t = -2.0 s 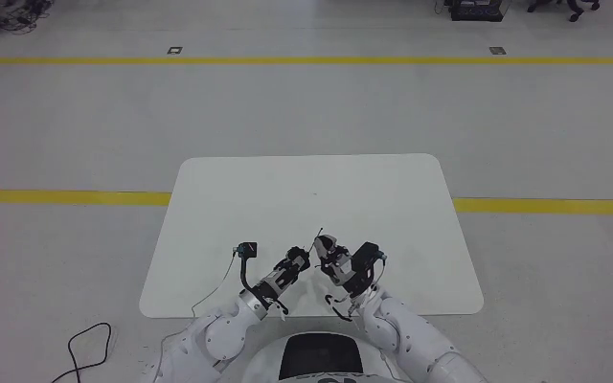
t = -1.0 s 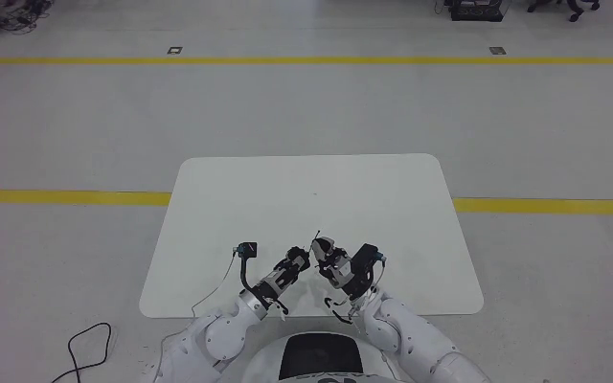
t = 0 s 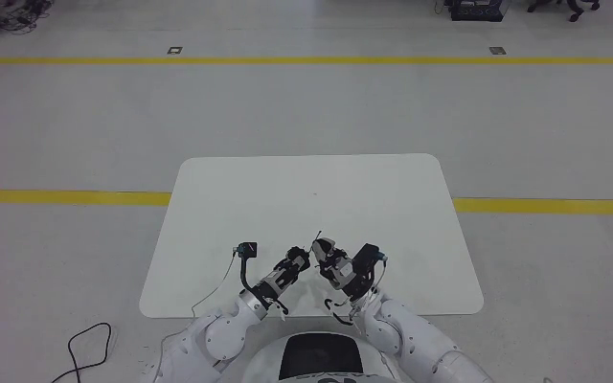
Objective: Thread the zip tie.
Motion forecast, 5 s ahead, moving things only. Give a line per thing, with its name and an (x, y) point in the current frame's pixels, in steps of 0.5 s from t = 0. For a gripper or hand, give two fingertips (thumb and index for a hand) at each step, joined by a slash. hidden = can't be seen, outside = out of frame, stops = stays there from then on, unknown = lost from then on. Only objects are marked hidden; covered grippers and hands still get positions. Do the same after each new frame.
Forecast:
black zip tie: (311, 247) (312, 247) (313, 247) (313, 247) (312, 248) (316, 250) (317, 251) (310, 243) (298, 235) (299, 235) (310, 237)
hand on the left: (304, 256)/(306, 254) (304, 256)/(306, 254) (304, 256)/(306, 254) (304, 256)/(306, 254) (304, 256)/(306, 254) (304, 256)/(306, 254) (304, 256)/(306, 254) (298, 250)/(302, 248) (286, 243)/(291, 241) (287, 244)/(291, 242) (296, 244)/(303, 244)
hand on the right: (314, 240)/(316, 243) (316, 240)/(318, 243) (318, 240)/(320, 243) (317, 241)/(319, 244) (315, 243)/(317, 245) (313, 244)/(317, 247) (316, 255)/(335, 248) (324, 245)/(342, 244) (334, 228)/(343, 241) (342, 225)/(341, 248) (343, 234)/(333, 258)
robot's left gripper: (305, 252)/(306, 252) (305, 252)/(306, 252) (305, 252)/(306, 252) (305, 252)/(306, 252) (305, 252)/(306, 252) (305, 252)/(306, 252) (305, 252)/(306, 252) (300, 246)/(300, 245) (290, 238)/(290, 238) (291, 238)/(291, 238) (303, 241)/(303, 240)
robot's right gripper: (313, 240)/(313, 240) (316, 240)/(316, 240) (318, 240)/(318, 239) (317, 241)/(317, 241) (314, 242)/(315, 242) (314, 242)/(315, 242) (316, 259)/(340, 238) (323, 248)/(346, 234) (336, 227)/(347, 231) (343, 223)/(339, 241) (345, 232)/(331, 255)

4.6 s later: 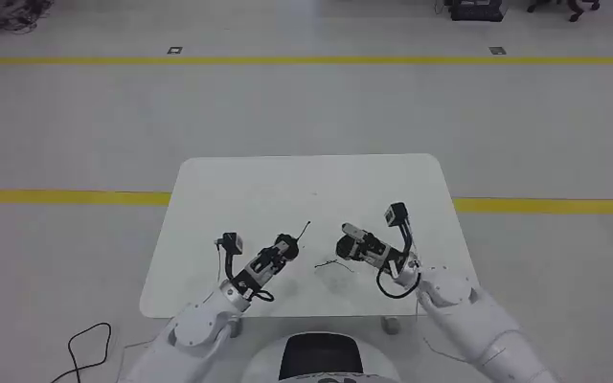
black zip tie: (300, 236) (310, 235) (311, 228) (318, 232) (319, 232) (321, 235) (324, 238) (325, 240) (325, 241) stops
hand on the left: (287, 244)/(292, 242) (296, 243)/(303, 243) (299, 241)/(307, 237) (308, 246)/(316, 242) (310, 248)/(319, 243) (312, 251)/(322, 246) (315, 254)/(324, 249) (316, 255)/(325, 250) stops
hand on the right: (344, 225)/(340, 250) (346, 233)/(333, 259) (360, 231)/(334, 266) (366, 232)/(333, 267) (370, 234)/(332, 266) (366, 235)/(332, 263) (356, 238)/(332, 258) (352, 240)/(332, 257) (348, 242)/(332, 256) (343, 244)/(333, 254) (338, 247)/(336, 254)
robot's left gripper: (293, 238)/(293, 238) (303, 241)/(303, 240) (306, 234)/(305, 233) (317, 239)/(317, 239) (321, 244)/(321, 244) (323, 246)/(323, 246) (325, 249)/(325, 248) (327, 250)/(327, 249) stops
robot's right gripper: (345, 225)/(338, 244) (345, 232)/(331, 255) (366, 229)/(331, 262) (366, 230)/(327, 265) (369, 233)/(324, 268) (374, 233)/(327, 263) (359, 236)/(327, 257) (356, 237)/(328, 257) (351, 239)/(328, 256) (343, 244)/(331, 252) (337, 249)/(336, 250)

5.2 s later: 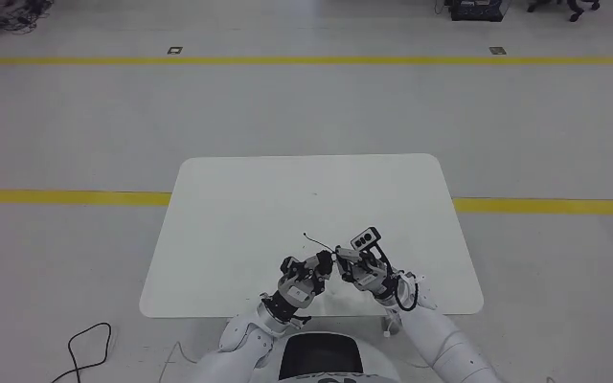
black zip tie: (324, 246) (329, 247) (331, 250) (334, 252) (334, 254) (334, 256) stops
hand on the right: (336, 249)/(337, 254) (335, 251)/(337, 255) (335, 253)/(337, 256) (335, 255)/(337, 258) (333, 256)/(336, 259) (332, 257)/(335, 260) (331, 258)/(334, 262) stops
robot's right gripper: (336, 250)/(336, 250) (336, 251)/(336, 251) (336, 254)/(335, 254) (335, 255)/(335, 255) (334, 255)/(333, 256) (332, 256)/(332, 257) (331, 257)/(331, 258) stops

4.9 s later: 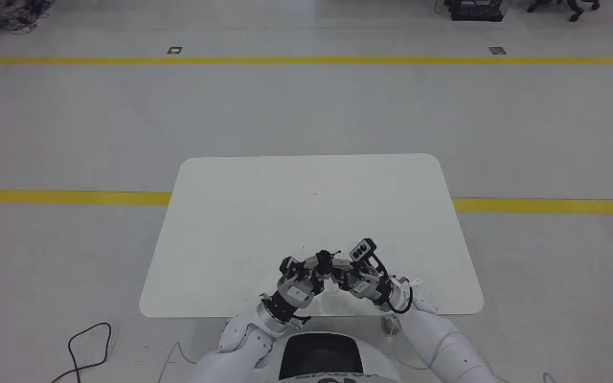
hand on the left: (318, 258)/(328, 254) (318, 258)/(328, 254) (318, 258)/(328, 254) (318, 258)/(328, 254) (318, 258)/(328, 254) (318, 258)/(328, 254) (318, 258)/(328, 254) (318, 258)/(328, 254) (318, 258)/(328, 254) (315, 254)/(325, 250) (306, 253)/(314, 250)
hand on the right: (329, 261)/(332, 265) (329, 262)/(332, 266) (329, 262)/(331, 266) (329, 262)/(331, 266) (329, 263)/(331, 267) (329, 263)/(331, 268) (336, 257)/(329, 271) (342, 251)/(328, 274) (349, 244)/(326, 278) (341, 249)/(325, 273) (338, 253)/(331, 269)
robot's left gripper: (329, 253)/(329, 253) (329, 253)/(329, 253) (329, 253)/(329, 253) (329, 253)/(329, 253) (329, 253)/(329, 253) (329, 253)/(329, 253) (329, 253)/(329, 253) (329, 253)/(329, 253) (329, 253)/(329, 253) (328, 250)/(328, 250) (314, 249)/(314, 249)
robot's right gripper: (328, 261)/(327, 261) (327, 261)/(327, 261) (327, 261)/(327, 262) (327, 262)/(326, 262) (326, 262)/(326, 262) (325, 263)/(325, 263) (325, 263)/(324, 263) (341, 248)/(318, 273) (352, 242)/(318, 277) (342, 250)/(323, 272) (341, 252)/(330, 267)

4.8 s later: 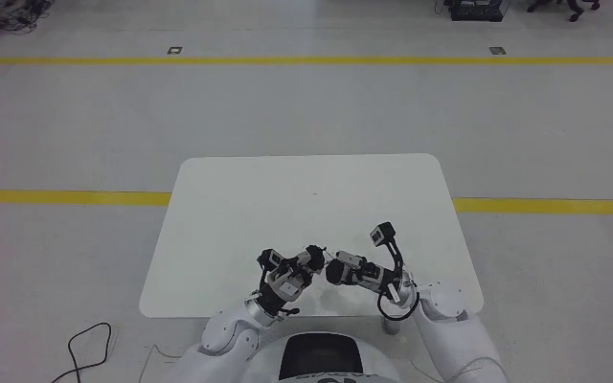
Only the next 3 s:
black zip tie: (329, 257) (318, 257) stops
hand on the left: (310, 254)/(319, 250) (299, 253)/(307, 249) stops
hand on the right: (337, 254)/(329, 271) (339, 252)/(334, 267) (347, 255)/(341, 268) (355, 259)/(348, 270) (358, 260)/(351, 269) (363, 253)/(354, 263) (365, 252)/(355, 261)
robot's left gripper: (320, 249)/(320, 249) (308, 248)/(308, 248) (302, 244)/(301, 243) (305, 250)/(305, 250) (307, 251)/(307, 251) stops
robot's right gripper: (340, 253)/(327, 270) (341, 251)/(332, 264) (357, 246)/(343, 257) (361, 259)/(347, 267) (361, 261)/(347, 268) (368, 250)/(352, 259) (367, 250)/(352, 259)

